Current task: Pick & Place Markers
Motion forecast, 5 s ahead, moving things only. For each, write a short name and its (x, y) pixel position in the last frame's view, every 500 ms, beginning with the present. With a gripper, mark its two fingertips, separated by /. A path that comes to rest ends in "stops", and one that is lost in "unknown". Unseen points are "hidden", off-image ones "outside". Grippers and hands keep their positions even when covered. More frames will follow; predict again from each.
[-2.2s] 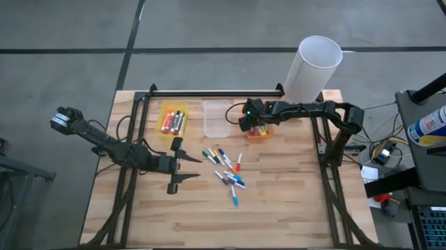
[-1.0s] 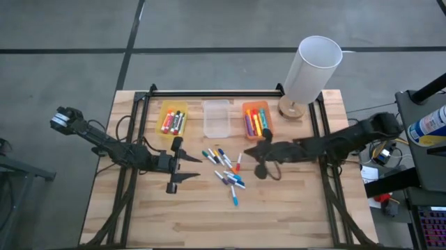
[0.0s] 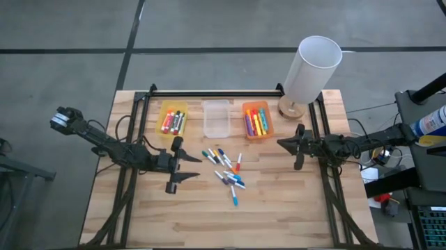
robot's left gripper: (201, 161)/(200, 173) (203, 163)/(202, 174) (210, 160)/(209, 170) (219, 166)/(219, 176) (221, 171)/(219, 180) (222, 172)/(220, 180) (219, 174)/(218, 179) (215, 175)/(215, 176) (214, 148)/(214, 149) (211, 120)/(212, 121) (214, 116)/(215, 117)

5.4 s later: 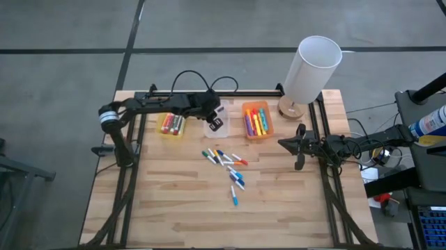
black-capped white marker: (213, 156) (213, 156) (213, 156) (213, 156) (213, 156) (214, 156) (214, 156) (217, 152) (219, 149) stops
robot's left gripper: (214, 113)/(215, 114) (214, 116)/(215, 118) (210, 116)/(213, 120) (213, 129)/(214, 134) (209, 149)/(209, 155) (208, 154)/(207, 159) (210, 154)/(209, 160) (210, 156)/(210, 158) (212, 152)/(212, 153) (214, 123)/(214, 125) (217, 119)/(217, 120)

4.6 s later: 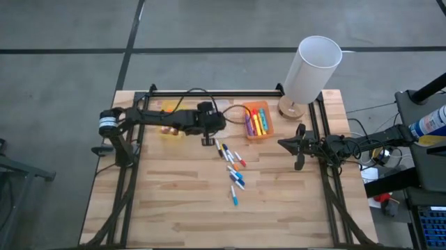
cyan-capped white marker: (234, 196) (234, 196) (234, 196) (234, 196) (234, 196) (236, 196) (239, 195) (240, 192) (239, 180) (230, 151) (221, 123)
robot's left gripper: (213, 121)/(213, 122) (215, 117)/(216, 119) (215, 116)/(217, 119) (223, 130)/(224, 134) (233, 171)/(231, 177) (235, 188)/(233, 193) (236, 190)/(233, 195) (236, 192)/(235, 193) (236, 177)/(235, 178) (223, 137)/(223, 138) (216, 121)/(216, 122)

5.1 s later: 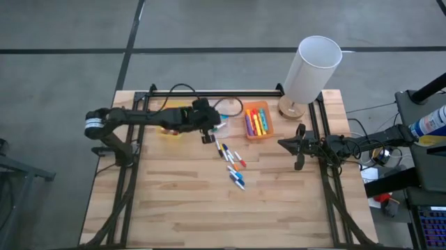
robot's left gripper: (214, 118)/(214, 119) (213, 115)/(213, 116) (213, 120)/(214, 121) (214, 116)/(216, 118) (218, 114)/(220, 118) (229, 135)/(230, 140) (227, 172)/(226, 178) (224, 178)/(224, 184) (222, 173)/(222, 178) (234, 178)/(234, 183) (241, 175)/(241, 180)

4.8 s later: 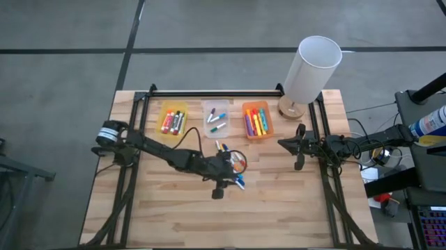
robot's left gripper: (238, 177)/(237, 183) (239, 178)/(238, 183) (238, 178)/(238, 183) (237, 182)/(236, 187) (234, 183)/(233, 188) (234, 184)/(233, 189) (234, 184)/(233, 190) (233, 184)/(232, 190) (232, 182)/(232, 187) stops

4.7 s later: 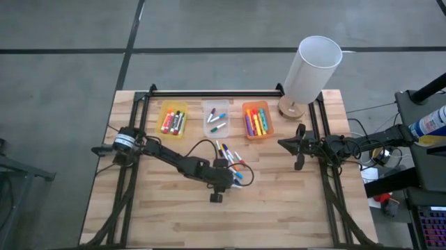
slate-blue-capped white marker: (233, 185) (232, 181) (223, 147) (217, 124) (215, 122) (215, 123) stops
robot's left gripper: (229, 184)/(229, 189) (228, 182)/(228, 184) (221, 146)/(221, 147) (213, 122)/(213, 123) (213, 122)/(213, 123) (213, 123)/(213, 124) (214, 114)/(216, 119) (228, 126)/(229, 132) (232, 159)/(233, 166) (232, 173)/(232, 179) (231, 177)/(231, 183)

